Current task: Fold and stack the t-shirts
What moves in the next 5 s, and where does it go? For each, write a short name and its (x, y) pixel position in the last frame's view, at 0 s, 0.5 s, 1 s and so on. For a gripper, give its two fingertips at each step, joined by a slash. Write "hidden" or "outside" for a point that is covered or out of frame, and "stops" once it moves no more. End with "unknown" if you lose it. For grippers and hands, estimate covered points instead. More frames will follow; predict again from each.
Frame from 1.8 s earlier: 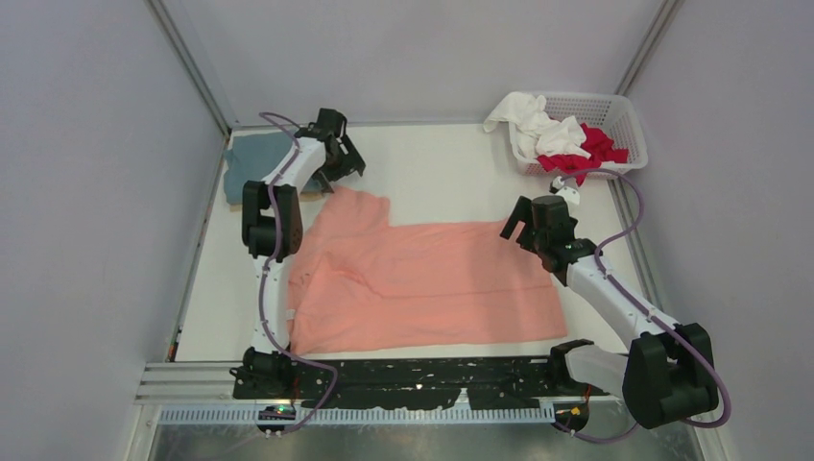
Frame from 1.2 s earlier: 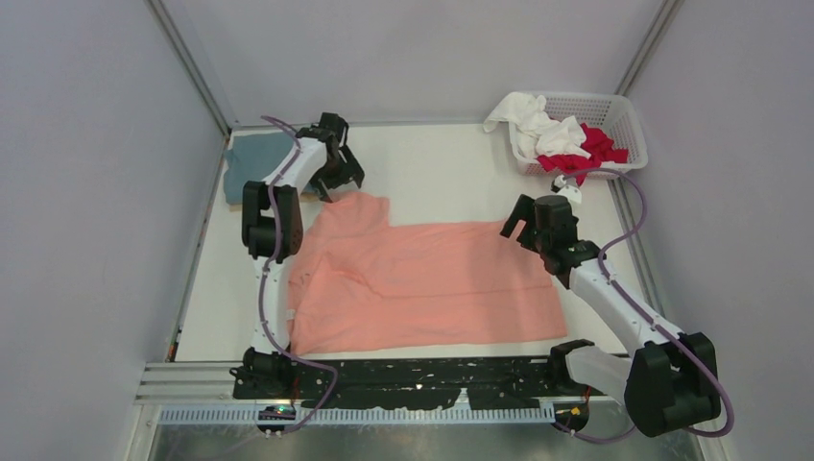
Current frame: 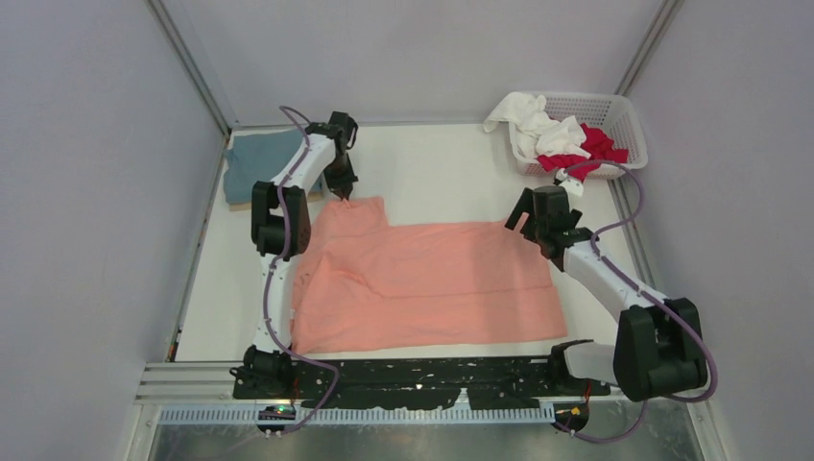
salmon pink t-shirt: (417, 279) (417, 279) (417, 279) (418, 280) (420, 282) (421, 286) (422, 290) (423, 296) (424, 301) stops
robot's left gripper: (345, 198)/(346, 198) (348, 198)/(349, 198) (348, 197)/(349, 197) (348, 198)/(349, 198) (346, 218)/(347, 217) (341, 230)/(342, 230) (334, 248)/(335, 248) (328, 259)/(329, 259) (327, 283)/(328, 282) (321, 310)/(332, 309) (323, 288)/(359, 284)
robot's right gripper: (515, 219)/(547, 234) (523, 200)/(553, 215) (528, 214)/(545, 222) (533, 217)/(535, 218) (533, 216)/(535, 216) (542, 224)/(545, 224) (548, 230)/(550, 231) (552, 236)/(554, 237) (553, 248)/(555, 249) (547, 268)/(558, 272) (523, 250)/(556, 265)

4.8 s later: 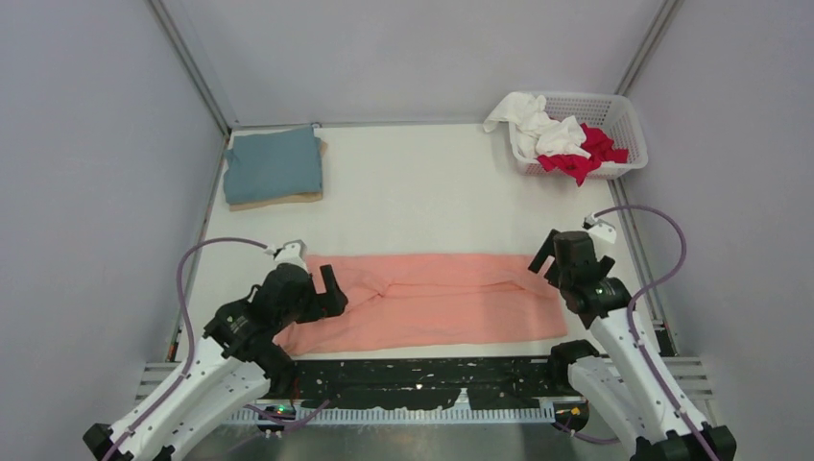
salmon pink t-shirt: (424, 303) (424, 301) (429, 286) (443, 252) (418, 253) (412, 255) (412, 253) (413, 253) (413, 252) (410, 251) (416, 264)
robot's left gripper: (310, 304)/(346, 299) (337, 287)/(372, 282) (345, 275)/(375, 261) (384, 199)/(411, 185) (398, 174)/(418, 156) (397, 162)/(416, 144) (372, 150)/(399, 137) (373, 219)/(400, 207) (389, 180)/(415, 166) (384, 174)/(409, 159) (414, 180)/(438, 165)
robot's right gripper: (539, 262)/(574, 280) (489, 257)/(519, 269) (514, 242)/(544, 258) (511, 248)/(541, 264) (443, 315)/(472, 311) (453, 357)/(481, 354) (439, 301)/(471, 293) (417, 275)/(447, 270) (401, 272)/(429, 269) (396, 271)/(426, 274) (394, 288)/(423, 299)

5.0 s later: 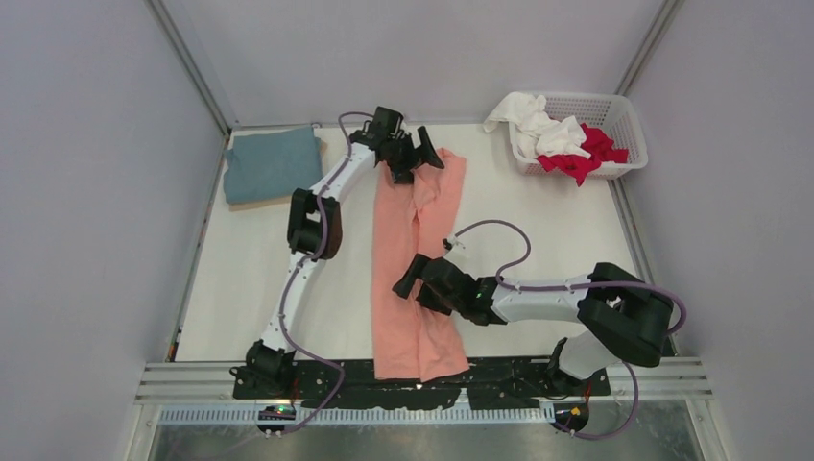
salmon pink t-shirt: (417, 265) (423, 261) (417, 251) (417, 251) (417, 251) (417, 251) (417, 252) (416, 250) (414, 235) (413, 217) (413, 212)
robot's left gripper: (420, 181)/(444, 166) (423, 177)/(447, 162) (409, 170)/(432, 153) (387, 166)/(419, 159) (350, 303)/(385, 304) (369, 342)/(391, 342) (384, 356)/(385, 357) (384, 359)/(384, 359) (395, 299)/(396, 299) (389, 239)/(390, 239) (379, 229)/(380, 229)
robot's right gripper: (395, 289)/(424, 300) (427, 287)/(459, 299) (455, 278)/(487, 290) (459, 285)/(493, 291) (449, 334)/(481, 330) (454, 359)/(473, 357) (459, 358)/(462, 358) (463, 360)/(464, 360) (458, 300)/(460, 300) (449, 231)/(451, 231) (449, 215)/(450, 215)

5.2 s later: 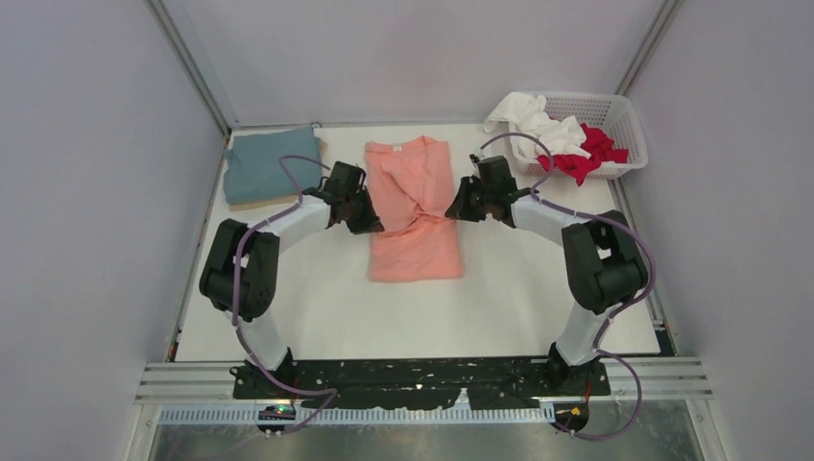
salmon pink t-shirt: (413, 210) (413, 210) (413, 210) (413, 210) (414, 231) (414, 249) (412, 240) (410, 231) (412, 224) (414, 216) (415, 214)
robot's left gripper: (380, 228)/(381, 227) (359, 231)/(388, 216) (361, 282)/(387, 271) (381, 276)/(382, 275) (379, 287)/(380, 287) (365, 297)/(366, 297) (354, 243)/(355, 243) (362, 205)/(363, 205) (375, 189)/(375, 188) (365, 187)/(391, 173) (385, 181)/(410, 167)
robot's right gripper: (448, 214)/(449, 214) (440, 199)/(468, 203) (453, 263)/(479, 269) (453, 270)/(464, 274) (459, 282)/(460, 282) (472, 306)/(473, 306) (457, 242)/(458, 242) (457, 205)/(458, 205) (460, 190)/(461, 191) (457, 169)/(470, 177) (425, 172)/(446, 182)

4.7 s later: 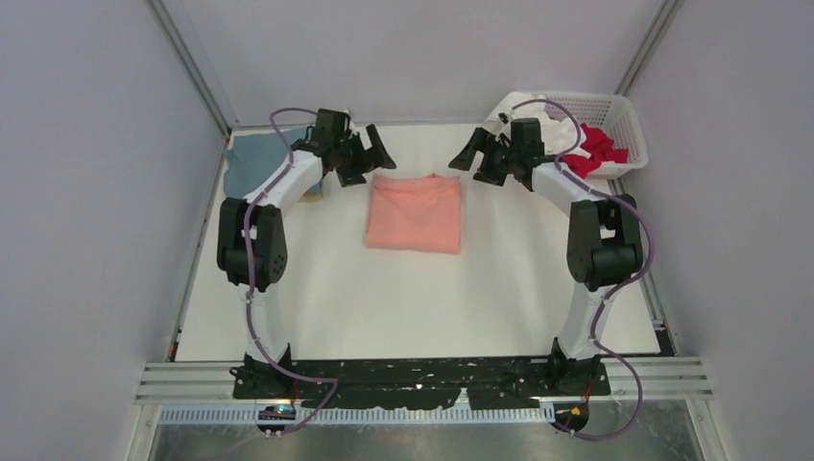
salmon pink t-shirt: (415, 214) (415, 214) (416, 214) (421, 234) (423, 239) (423, 239) (424, 239) (424, 239) (424, 239) (374, 206) (311, 155)
robot's left gripper: (368, 180)/(396, 166) (388, 185)/(412, 170) (391, 189)/(414, 171) (383, 204)/(410, 189) (403, 254)/(429, 241) (391, 261)/(417, 251) (365, 231)/(397, 223) (378, 242)/(398, 237) (391, 238)/(392, 238) (347, 180)/(348, 181) (294, 127)/(295, 127)
robot's right gripper: (449, 166)/(471, 177) (424, 173)/(444, 185) (428, 174)/(446, 187) (436, 186)/(458, 197) (427, 235)/(446, 244) (445, 242)/(467, 252) (484, 234)/(514, 239) (490, 243)/(522, 248) (494, 246)/(526, 253) stops

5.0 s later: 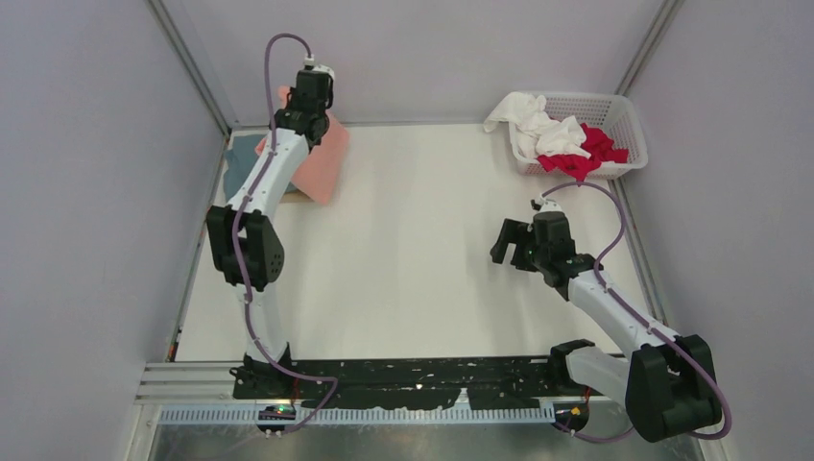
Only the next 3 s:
salmon pink t-shirt: (305, 150) (301, 135) (288, 141) (277, 151) stops
robot's left gripper: (293, 123)/(294, 124) (287, 106)/(288, 106) (262, 131)/(264, 131) (234, 141)/(259, 139) (240, 127)/(276, 121) (265, 147)/(297, 139) (316, 192)/(353, 188)
robot's right gripper: (493, 251)/(525, 257) (495, 250)/(527, 257) (497, 250)/(530, 257) (500, 249)/(534, 256) (501, 249)/(534, 255) (501, 248)/(534, 255) (507, 229)/(539, 239)

